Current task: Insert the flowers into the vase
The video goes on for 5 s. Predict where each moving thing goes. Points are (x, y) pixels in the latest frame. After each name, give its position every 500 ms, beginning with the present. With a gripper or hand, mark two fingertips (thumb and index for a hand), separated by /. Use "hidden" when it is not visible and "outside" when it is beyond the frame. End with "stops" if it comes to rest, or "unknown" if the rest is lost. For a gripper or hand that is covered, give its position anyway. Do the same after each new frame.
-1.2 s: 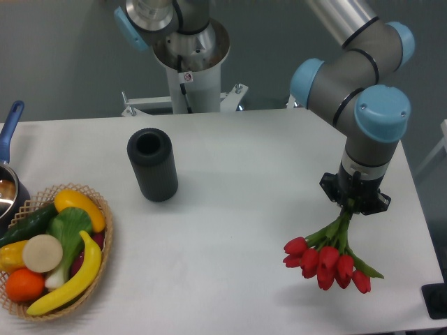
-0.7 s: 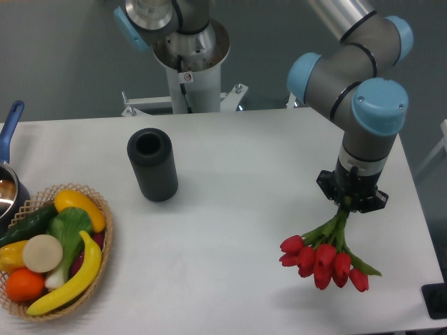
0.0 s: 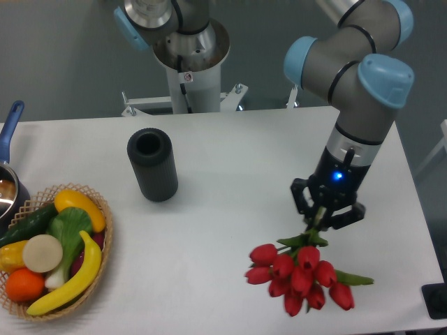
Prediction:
red tulip bouquet: (304, 271) (251, 218) (198, 165) (156, 117) (129, 77) (125, 74) (127, 81) (130, 94) (128, 104) (132, 110) (149, 113)
gripper: (317, 232)/(315, 231) (274, 240)/(272, 239) (208, 196)/(206, 194) (161, 151)/(158, 148) (135, 115)/(131, 111) (127, 114)/(124, 110) (132, 121)/(127, 116) (136, 132)/(130, 126) (138, 138)/(129, 129) (147, 141)/(134, 130) (168, 145)/(139, 121)

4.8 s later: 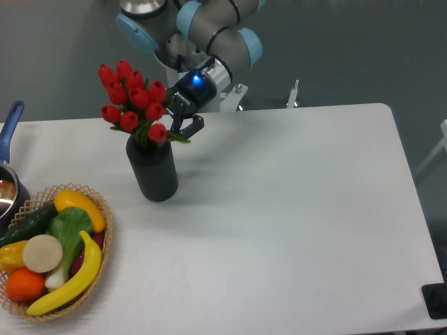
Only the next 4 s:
red tulip bouquet: (139, 110) (161, 117) (162, 118) (163, 119) (158, 119) (157, 119) (157, 120) (160, 130) (182, 196)
dark cylindrical vase: (153, 165) (154, 166) (154, 166) (155, 165) (154, 165) (154, 165) (154, 165) (156, 171) (175, 233)
human hand: outside outside outside outside (120, 305)/(131, 301) (134, 230)/(157, 224) (131, 188)/(183, 178) (139, 191)/(181, 183) (156, 251)/(200, 240)
gripper: (157, 144)/(135, 125) (171, 145)/(142, 121) (174, 147)/(144, 123) (187, 142)/(156, 121) (213, 133)/(178, 117) (240, 125)/(205, 115) (284, 120)/(248, 113) (342, 141)/(304, 130) (370, 185)/(333, 167)

